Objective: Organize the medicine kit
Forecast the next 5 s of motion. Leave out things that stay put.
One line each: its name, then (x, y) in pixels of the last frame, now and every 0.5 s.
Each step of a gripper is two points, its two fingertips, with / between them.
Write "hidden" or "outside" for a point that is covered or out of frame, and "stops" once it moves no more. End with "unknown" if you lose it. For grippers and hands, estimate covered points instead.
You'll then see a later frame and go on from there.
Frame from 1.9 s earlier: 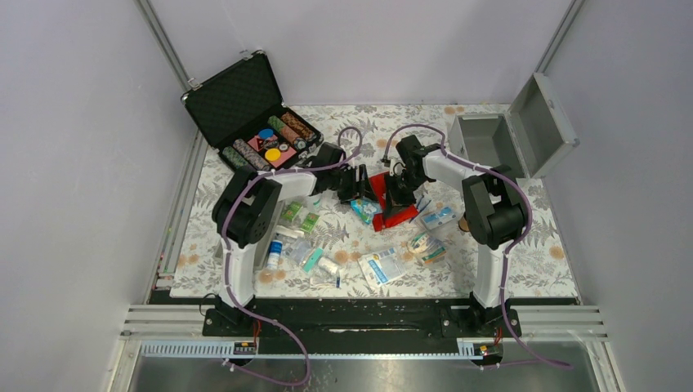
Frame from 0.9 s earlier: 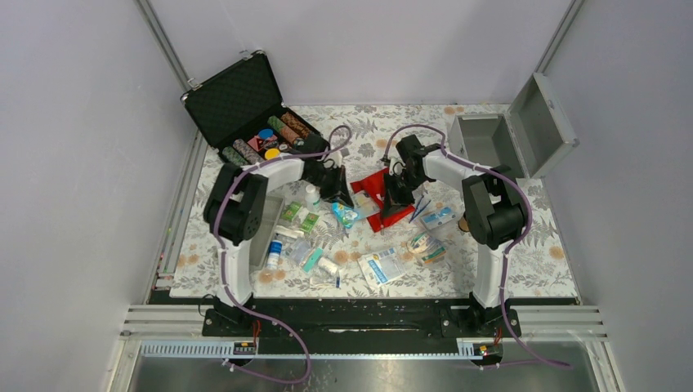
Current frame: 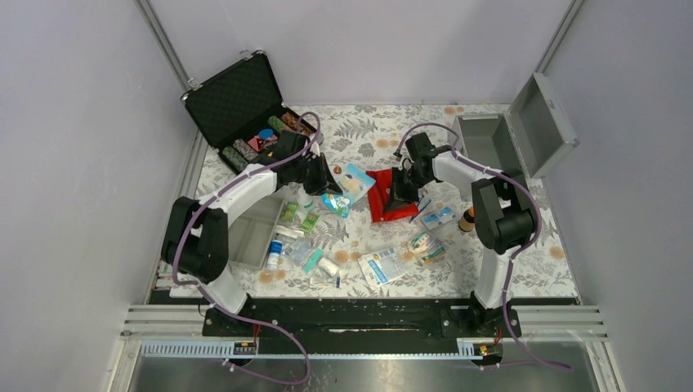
red first aid pouch: (391, 195) (391, 195) (392, 197) (396, 203) (397, 208) stops
teal and blue packet: (346, 189) (357, 193) (368, 190) (375, 193) (376, 197) (376, 201) (376, 203) (377, 203) (378, 205) stops
robot's left gripper: (341, 193)/(342, 193) (351, 194)/(352, 194) (366, 193)/(367, 193) (382, 194)/(382, 194) (376, 205)/(376, 205) (376, 206)/(377, 206) (378, 206)/(379, 206) (379, 209)/(379, 209) (369, 205)/(380, 200) (374, 202)/(379, 200) (385, 203)/(385, 203)

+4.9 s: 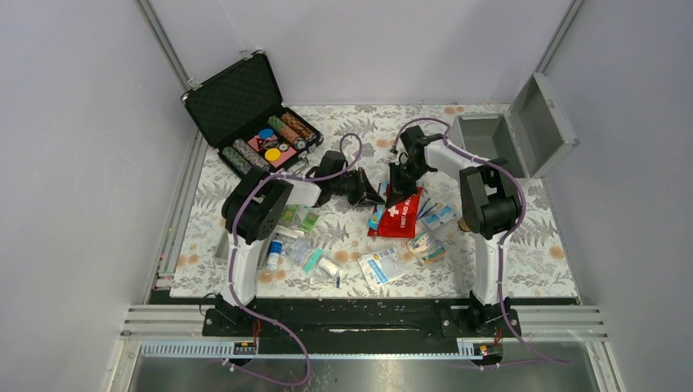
red first aid pouch: (397, 213) (390, 211) (382, 206) (382, 204) (372, 192) (369, 181) (366, 186) (360, 192) (354, 198) (320, 159) (278, 108)
teal and blue packet: (381, 207) (377, 211) (372, 209) (372, 206) (371, 191) (368, 180) (365, 185) hidden hidden hidden (275, 105)
robot's left gripper: (385, 202)/(385, 202) (382, 208)/(382, 207) (374, 193)/(374, 193) (382, 204)/(383, 203) (358, 185)/(373, 181) (345, 192)/(361, 188) (359, 196)/(360, 196) (350, 201)/(350, 201) (347, 205)/(348, 205) (331, 183)/(331, 183) (282, 120)/(282, 119)
robot's right gripper: (387, 206)/(387, 206) (377, 202)/(377, 202) (370, 196)/(370, 196) (372, 195)/(372, 195) (376, 183)/(376, 183) (375, 174)/(375, 174) (377, 178)/(381, 181) (377, 181)/(379, 181) (353, 208)/(353, 207) (351, 187)/(360, 184) (350, 176)/(361, 167)

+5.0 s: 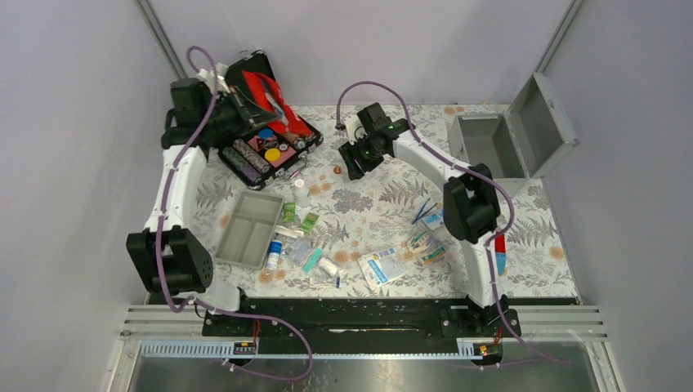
teal and blue packet: (275, 105) (268, 103) (266, 104) (266, 105) stops
robot's right gripper: (351, 178)/(361, 169) (334, 168)/(342, 157) (339, 177)/(344, 167) (338, 175)/(340, 167) (334, 168)/(336, 161) (332, 157)/(333, 150) (337, 164)/(338, 159) (348, 187)/(348, 182) (338, 164)/(339, 160) (340, 168)/(340, 165) (350, 179)/(351, 176)

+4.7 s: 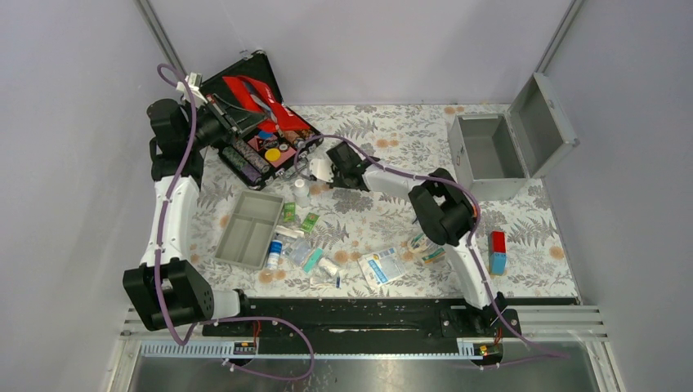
red first aid pouch: (261, 104) (261, 104) (261, 105) (262, 104) (264, 103) (258, 107) (241, 95) (237, 93) (239, 100) stops
teal and blue packet: (261, 105) (261, 106) (261, 106) (261, 106) hidden (259, 109) (244, 98) (240, 96) (242, 103) stops
robot's left gripper: (265, 115)/(265, 115) (266, 116)/(266, 116) (266, 116)/(266, 116) (266, 117)/(266, 117) (266, 117)/(266, 117) (265, 118)/(265, 118) (241, 102)/(241, 101) (242, 104)/(242, 104) (243, 110)/(243, 109) stops
robot's right gripper: (351, 179)/(351, 176) (342, 170)/(343, 166) (341, 173)/(342, 170) (337, 183)/(338, 175) (322, 171)/(327, 166) (327, 179)/(336, 173) (325, 185)/(334, 182) (319, 171)/(329, 171) (320, 166)/(329, 170) (320, 177)/(327, 183) (335, 200)/(343, 205)

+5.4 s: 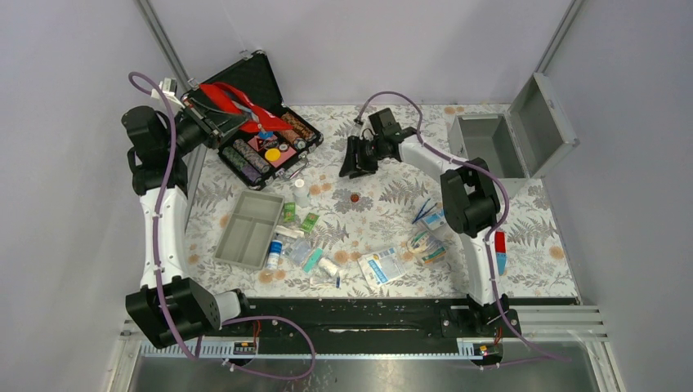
red first aid pouch: (243, 107) (245, 111) (246, 113) (246, 113) (248, 113) (266, 111) (289, 122) (324, 162) (349, 193) stops
teal and blue packet: (246, 110) (248, 114) (248, 115) (248, 115) (250, 115) (268, 113) (290, 123) (325, 160) (349, 189) stops
robot's left gripper: (247, 116)/(247, 116) (248, 120)/(248, 120) (249, 121)/(249, 121) (249, 121)/(249, 121) (249, 121)/(249, 121) (250, 122)/(250, 121) (304, 127)/(305, 126) (345, 172)/(345, 171) (345, 190)/(345, 190) stops
robot's right gripper: (340, 176)/(349, 177) (358, 198)/(365, 188) (354, 198)/(360, 188) (353, 202)/(358, 193) (353, 203)/(358, 195) (355, 203)/(358, 197) (366, 184)/(370, 178) (355, 177)/(358, 171) (343, 172)/(346, 167) (350, 179)/(354, 173) (354, 180)/(363, 169)

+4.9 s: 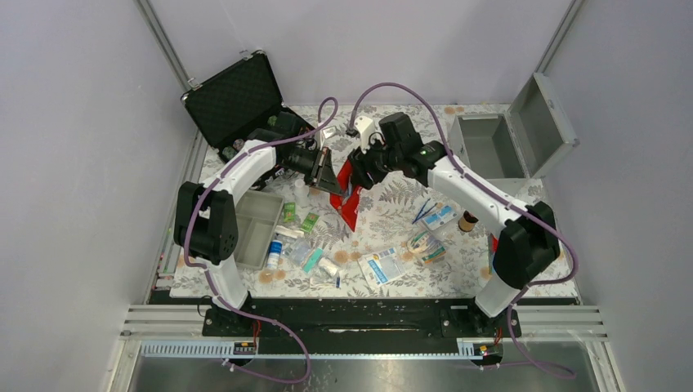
red first aid pouch: (346, 195) (348, 191) (349, 192) (347, 190) (332, 158) (290, 121) (292, 130) (297, 135) (300, 138) (310, 144) (334, 162)
teal and blue packet: (346, 192) (349, 188) (350, 189) (348, 187) (333, 159) (292, 125) (293, 134) (297, 138) (301, 140) (310, 147) (334, 165)
clear bag of blue-white wipes: (437, 218) (437, 218) hidden hidden hidden hidden hidden hidden hidden hidden (392, 191)
robot's left gripper: (343, 193)/(343, 193) (342, 195)/(342, 195) (344, 197)/(344, 197) (342, 196)/(343, 196) (335, 165)/(335, 165) (286, 129)/(287, 128) (292, 143)/(292, 143) (294, 144)/(294, 144) (298, 148)/(298, 148) (300, 149)/(301, 149) (332, 166)/(332, 166)
robot's right gripper: (352, 181)/(361, 170) (388, 218)/(396, 202) (423, 247)/(432, 231) (398, 261)/(400, 241) (341, 257)/(342, 239) (307, 250)/(313, 238) (356, 251)/(361, 237) (425, 229)/(434, 216) (445, 245)/(444, 223) (440, 222)/(439, 216) (413, 184)/(413, 184)

